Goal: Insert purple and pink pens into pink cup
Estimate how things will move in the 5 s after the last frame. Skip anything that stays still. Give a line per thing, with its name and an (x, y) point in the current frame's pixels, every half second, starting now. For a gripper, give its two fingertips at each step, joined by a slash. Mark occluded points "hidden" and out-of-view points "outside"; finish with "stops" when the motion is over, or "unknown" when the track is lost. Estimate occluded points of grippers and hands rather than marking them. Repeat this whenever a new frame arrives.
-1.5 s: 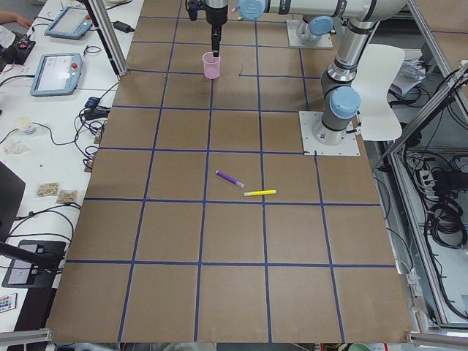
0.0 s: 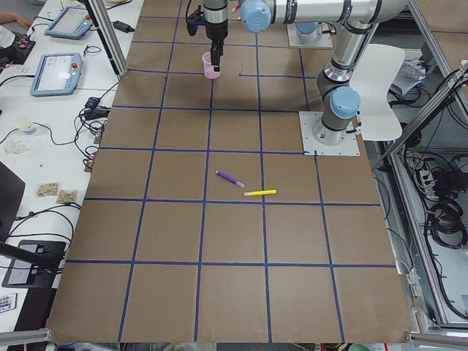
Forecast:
purple pen: (230, 179) (230, 179) (230, 179) (230, 179) (230, 179) (230, 179) (230, 180) (229, 180) (227, 174) (225, 161) (223, 148)
pink pen: (237, 7) (237, 7) (237, 7) (237, 7) (237, 7) (237, 7) (237, 7) (238, 6) (236, 7) (231, 8) (226, 10)
left gripper: (216, 72)/(215, 67) (215, 104)/(216, 99) (214, 136)/(216, 132) (213, 168)/(217, 165) (213, 173)/(218, 169) (213, 177)/(219, 171) (216, 175)/(220, 172) (216, 174)/(219, 171) (215, 167)/(218, 165) (213, 154)/(216, 152) (212, 141)/(215, 139)
right gripper: outside outside outside outside outside (235, 2)/(245, 4) (237, 3)/(243, 4) (238, 3)/(242, 4) (237, 3)/(240, 4) (233, 4)/(237, 5) (230, 4)/(233, 5)

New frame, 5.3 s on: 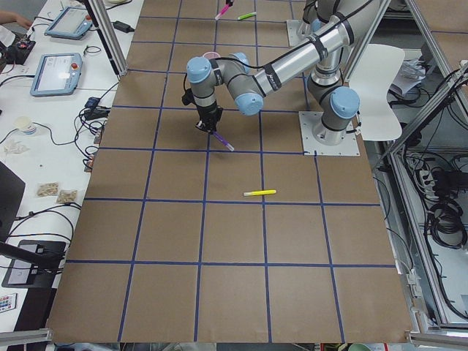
purple pen: (222, 140) (222, 130) (222, 121) (222, 115) (219, 101) (213, 72) (207, 47) (204, 51) (203, 54) (208, 55) (209, 57)
pink pen: (223, 11) (220, 28) (218, 40) hidden hidden hidden (213, 61) stops
left gripper: (211, 133)/(214, 131) (211, 123)/(214, 121) (210, 114)/(213, 112) (210, 108)/(213, 106) (207, 95)/(210, 92) (201, 67)/(203, 64) (195, 43)/(197, 41) (195, 45)/(197, 43) (196, 47)/(197, 45) (201, 48)/(203, 45) (202, 50)/(204, 48)
right gripper: (227, 4)/(230, 6) (224, 21)/(227, 23) (221, 35)/(224, 37) (218, 43)/(221, 45) (216, 48)/(219, 50) outside outside outside outside outside outside

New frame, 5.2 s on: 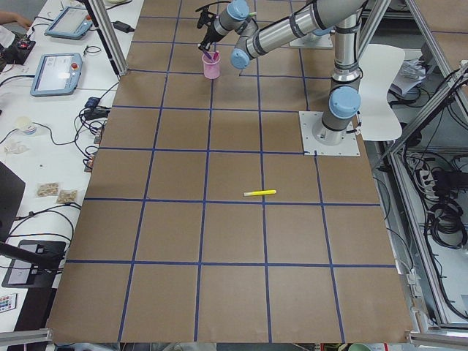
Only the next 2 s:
left gripper: (203, 51)/(205, 48) (200, 52)/(202, 49) (198, 53)/(200, 49) (205, 58)/(206, 54) (216, 64)/(216, 60)

